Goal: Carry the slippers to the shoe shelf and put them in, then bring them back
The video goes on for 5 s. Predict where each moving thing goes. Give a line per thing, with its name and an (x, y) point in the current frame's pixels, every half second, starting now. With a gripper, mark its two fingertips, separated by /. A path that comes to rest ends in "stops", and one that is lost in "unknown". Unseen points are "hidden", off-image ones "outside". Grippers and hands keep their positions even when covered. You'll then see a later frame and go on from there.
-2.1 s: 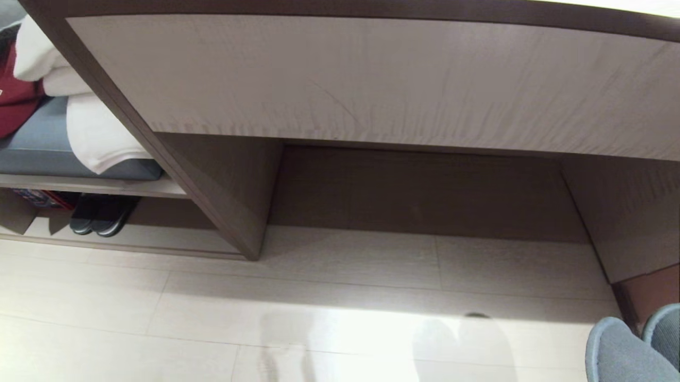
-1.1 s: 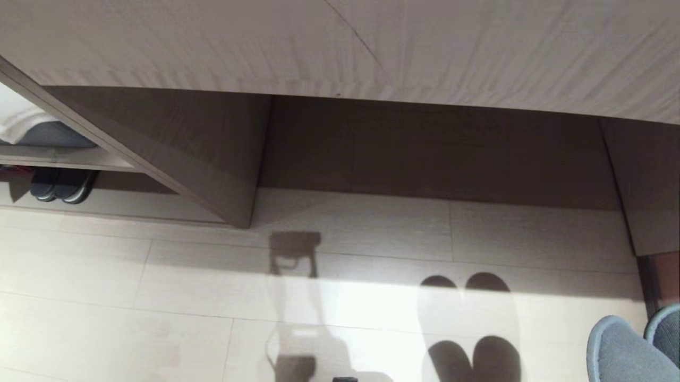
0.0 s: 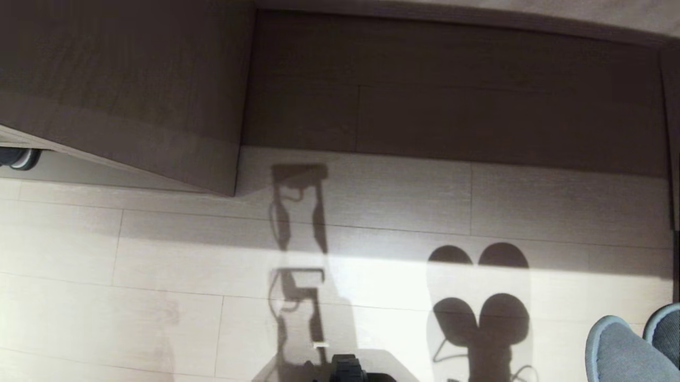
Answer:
gray fabric slipper: (627, 357) (627, 357) (627, 357) (627, 357) (629, 355) (629, 332) (590, 244) (536, 179) (486, 188) (470, 187) (471, 188)
gray fabric slipper: (666, 340) (666, 340) (666, 340) (666, 340) (667, 336) (666, 307) (648, 226) (597, 175) (536, 181) (511, 181) (510, 181)
robot's right gripper: outside outside outside outside outside outside (613, 218)/(616, 218) (558, 151)/(560, 151) (508, 154)/(536, 153) (488, 190)/(531, 187) (486, 218)/(534, 213)

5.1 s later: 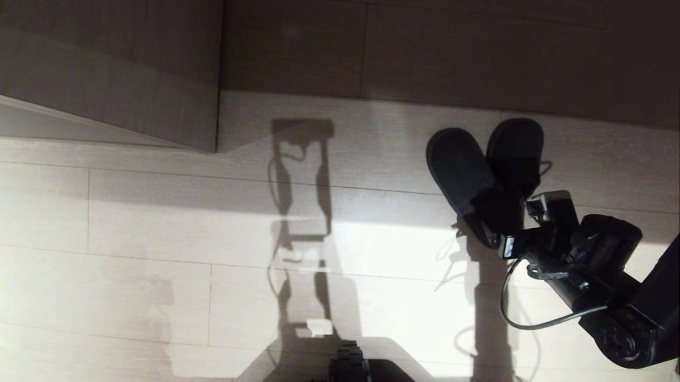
robot's right gripper: (486, 219)/(535, 214) (509, 222)/(539, 217) (536, 207)/(538, 207) (526, 213)/(528, 212) (511, 220)/(512, 220) (500, 225)/(502, 224) (486, 236)/(487, 235) (470, 239)/(472, 239) (469, 236)/(470, 236) (494, 220)/(496, 220) (557, 231)/(559, 231)

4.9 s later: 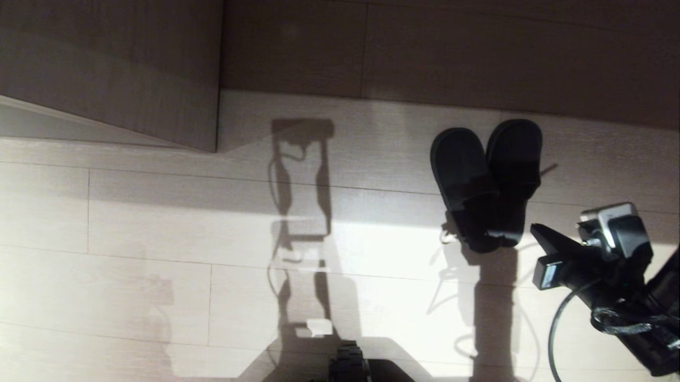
gray fabric slipper: (465, 190) (465, 190) (465, 190) (460, 197) (454, 203) (448, 213) (440, 226) (433, 240) (429, 255) (424, 269) (420, 284)
gray fabric slipper: (511, 183) (511, 183) (511, 183) (503, 190) (494, 197) (485, 207) (473, 221) (463, 236) (457, 250) (450, 265) (445, 280)
robot's right gripper: (535, 226)/(537, 226) (634, 234)/(636, 234) outside outside outside stops

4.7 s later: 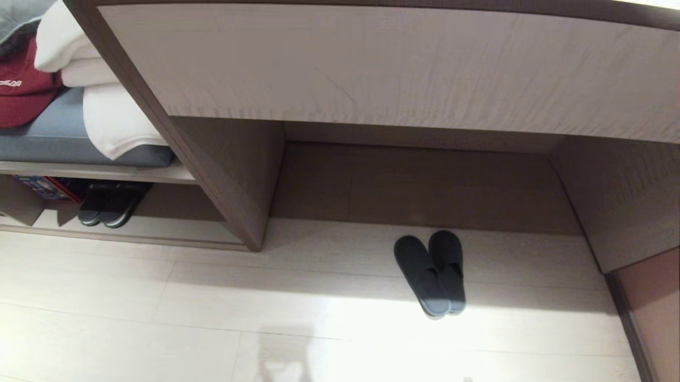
gray fabric slipper: (422, 276) (418, 291) (416, 306) (415, 322) (414, 337) (413, 351) (416, 355) (441, 355) (464, 352) (486, 350) (484, 338)
gray fabric slipper: (447, 272) (444, 286) (441, 302) (439, 317) (438, 333) (438, 347) (440, 352) (465, 350) (487, 347) (508, 344) (505, 334)

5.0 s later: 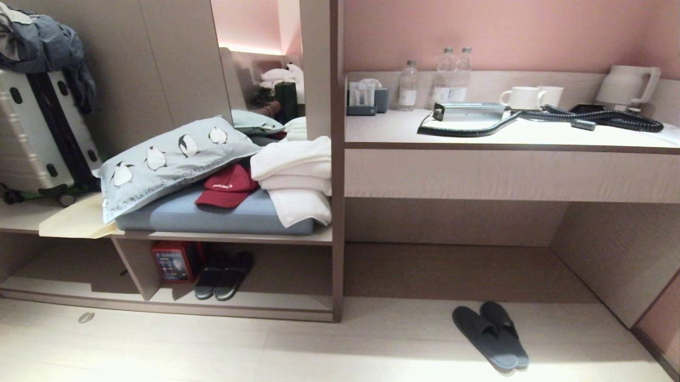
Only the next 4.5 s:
gray fabric slipper: (484, 338) (474, 316) (464, 298) (454, 281) (448, 267) (442, 255) (437, 245) (432, 234) stops
gray fabric slipper: (505, 334) (492, 313) (481, 295) (471, 279) (464, 265) (458, 253) (452, 243) (446, 232) stops

